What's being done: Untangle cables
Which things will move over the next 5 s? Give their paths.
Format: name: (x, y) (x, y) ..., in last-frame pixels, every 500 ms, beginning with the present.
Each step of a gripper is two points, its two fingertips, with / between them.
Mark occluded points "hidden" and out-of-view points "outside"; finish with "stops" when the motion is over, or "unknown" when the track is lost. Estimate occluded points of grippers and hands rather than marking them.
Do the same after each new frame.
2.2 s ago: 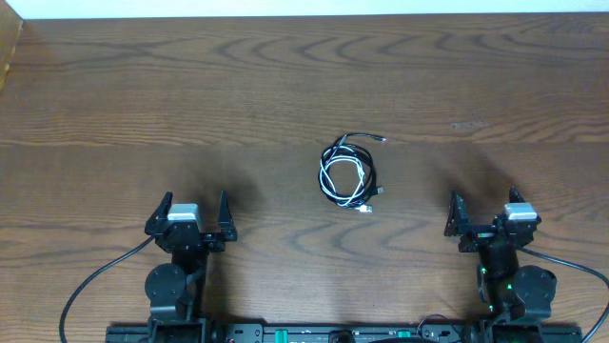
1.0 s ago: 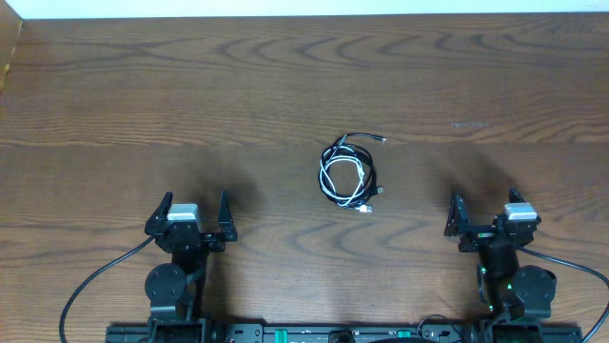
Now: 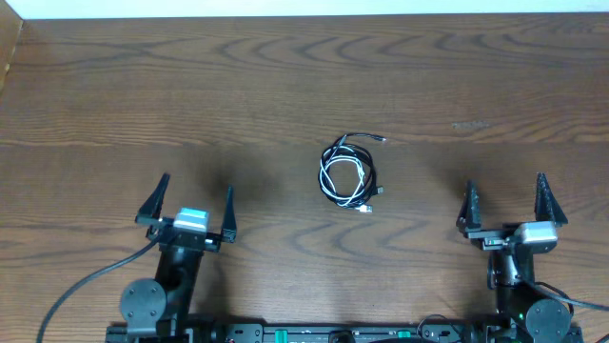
black cable: (352, 169) (352, 169) (352, 169) (352, 169) (352, 169) (352, 169) (352, 169) (358, 169) (373, 169) (368, 172) (355, 173)
white cable: (344, 177) (344, 177) (344, 177) (344, 177) (344, 177) (344, 177) (344, 177) (352, 175) (375, 171) (369, 171) (355, 171)
robot's left gripper: (169, 175)/(228, 187) (240, 114)/(280, 161) (259, 103)/(301, 135) (235, 116)/(287, 122) (251, 170)/(299, 158) (273, 168)/(315, 159) (336, 167)/(360, 168) (359, 184)/(364, 185) (367, 148)/(369, 148) (361, 139)/(363, 139) (343, 126)/(345, 126)
robot's right gripper: (471, 180)/(536, 174) (451, 167)/(513, 151) (438, 64)/(491, 49) (370, 85)/(423, 71) (354, 138)/(399, 122) (345, 125)/(387, 117) (417, 104)/(454, 115) (415, 105)/(451, 116) (407, 109)/(439, 117) (381, 117)/(411, 118) (357, 137)/(378, 130)

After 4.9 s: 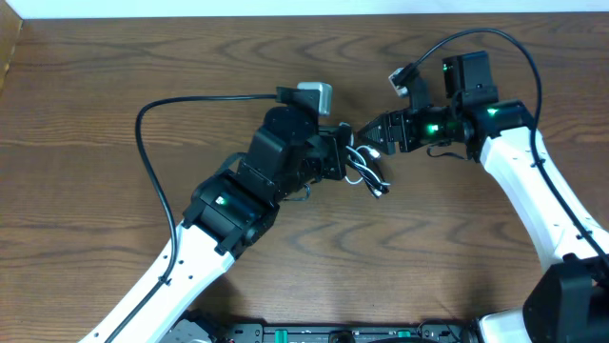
black cable: (364, 170) (348, 174) (346, 169) (365, 158) (387, 153) (398, 159) (402, 157) (402, 157) (402, 157) (399, 164) (384, 190)
white cable: (364, 166) (349, 176) (348, 170) (367, 158) (393, 154) (411, 160) (414, 158) (414, 158) (414, 158) (411, 164) (398, 187)
robot's left gripper: (346, 127)/(347, 127) (339, 123)/(341, 123) (338, 121)/(339, 121) (296, 126)/(297, 125) (295, 141)/(296, 141) (345, 158)/(350, 159) (360, 138)/(374, 142) (369, 137)/(391, 143) (367, 136)/(389, 144) (377, 146)/(386, 150) (365, 165)/(366, 165)
robot's right gripper: (358, 135)/(379, 128) (332, 159)/(344, 147) (334, 154)/(336, 152) (387, 135)/(387, 135) (387, 136)/(395, 139) (387, 127)/(410, 137) (429, 111)/(453, 123) (454, 116)/(478, 130) (451, 117)/(478, 130) (450, 117)/(479, 131) (446, 119)/(477, 133)

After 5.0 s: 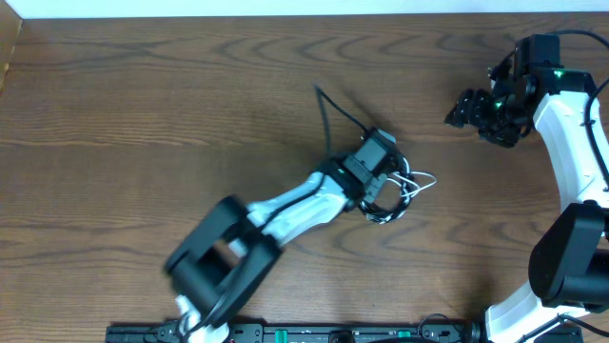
black cable: (384, 190) (351, 157) (330, 142) (324, 143) (324, 137) (345, 122) (380, 132) (348, 136) (344, 129) (350, 133) (358, 138)
white cable: (398, 187) (365, 158) (340, 140) (329, 143) (329, 143) (351, 129) (382, 140) (350, 143) (346, 135) (354, 138) (362, 136)
robot's left gripper: (365, 165)/(366, 165) (356, 137)/(358, 138) (321, 114)/(323, 114) (311, 111)/(313, 111) (313, 114)/(314, 114) (284, 102)/(285, 101) (242, 110)/(243, 110) (260, 131)/(278, 127) (302, 133)/(326, 129) (341, 144)/(357, 136) (350, 151)/(352, 151)
robot's right gripper: (446, 119)/(477, 133) (401, 112)/(422, 117) (368, 119)/(385, 116) (333, 129)/(350, 114) (326, 126)/(330, 122) (376, 119)/(376, 119) (436, 135)/(436, 135) (361, 125)/(361, 125) (352, 117)/(352, 117) (351, 117)/(351, 117) (381, 122)/(381, 122)

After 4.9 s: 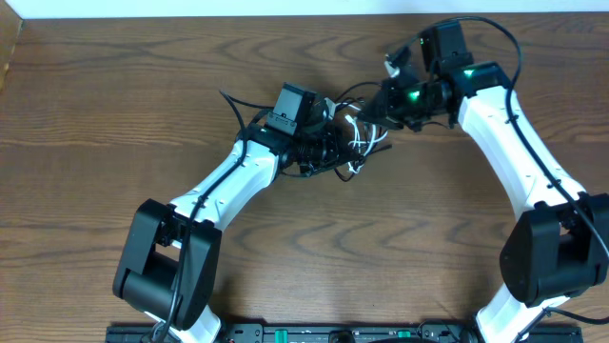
black cable: (352, 136) (376, 141) (394, 146) (411, 151) (429, 155) (428, 156) (423, 157) stops
white cable: (360, 138) (369, 131) (395, 147) (420, 162) (445, 177) stops
robot's left gripper: (354, 154)/(355, 154) (323, 118)/(324, 117) (252, 104)/(253, 104) (279, 119)/(290, 117) (287, 129)/(303, 126) (284, 130)/(305, 127) (283, 137)/(304, 136) (282, 144)/(304, 144) stops
robot's right gripper: (362, 117)/(362, 117) (421, 126)/(421, 126) (418, 127)/(431, 129) (415, 124)/(434, 127) (417, 139)/(427, 139) (412, 151)/(419, 150) (394, 161)/(402, 162) (428, 134)/(438, 137) (420, 145)/(433, 146) (410, 146)/(427, 142) (412, 151)/(426, 145)

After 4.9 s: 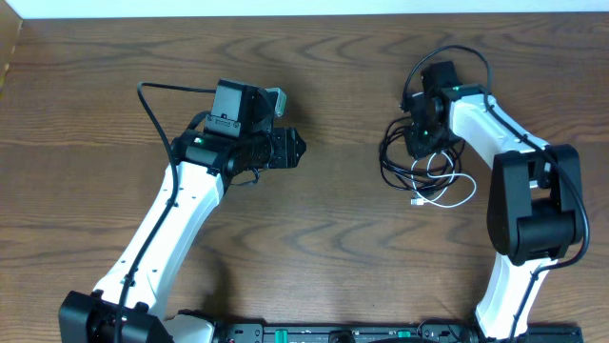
black cable: (421, 157) (421, 157) (429, 165) (429, 165) (429, 165) (429, 167) (429, 178) (429, 185) (421, 187) (406, 202) (367, 173)
white cable: (442, 178) (442, 180) (441, 184) (441, 184) (441, 184) (439, 186) (431, 195) (426, 201) (420, 206) (403, 225) (376, 201)
robot's left gripper: (281, 145)/(304, 145) (279, 143)/(309, 143) (283, 134)/(322, 130) (311, 120)/(350, 120) (366, 143)/(402, 145) (378, 157)/(407, 161) (386, 168)/(392, 168) (380, 172)/(388, 174) (377, 179)/(384, 180) (366, 192)/(367, 193) (352, 121)/(353, 121)
robot's right gripper: (411, 151)/(426, 145) (421, 153)/(421, 153) (412, 158)/(412, 158) (417, 90)/(417, 90) (479, 94)/(483, 96) (485, 100)/(491, 102) (486, 103)/(492, 105) (484, 104)/(492, 108) (478, 118)/(486, 121) (476, 116)/(486, 120) (452, 116)/(462, 120)

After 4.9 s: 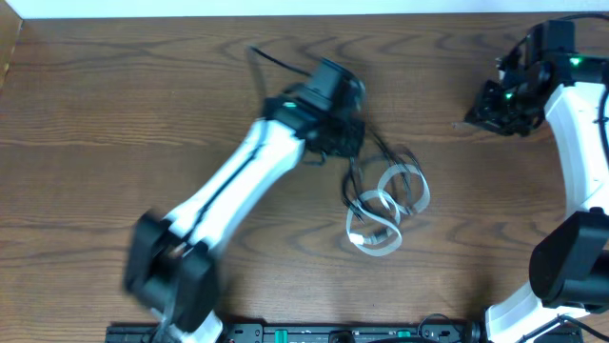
black cable: (381, 181) (315, 140) (321, 150) (325, 156) (319, 154) (314, 158) (319, 155) (341, 139) (371, 149) (347, 176) (354, 167)
white cable: (386, 211) (334, 162) (338, 171) (342, 178) (342, 178) (341, 178) (364, 158) (422, 108) (491, 105) (482, 141) (488, 111)
robot's left gripper: (357, 141)/(359, 141) (341, 91)/(342, 91) (272, 6)/(274, 6) outside outside outside (212, 78)/(214, 78) (213, 96)/(215, 95) (159, 100)/(161, 99) (101, 110)/(102, 109) (130, 107)/(132, 107)
robot's right gripper: (465, 117)/(475, 122) (388, 109)/(400, 111) (367, 109)/(383, 110) (360, 111)/(375, 113) (348, 141)/(367, 137) (346, 181)/(353, 177) (362, 120)/(362, 120) outside outside outside outside

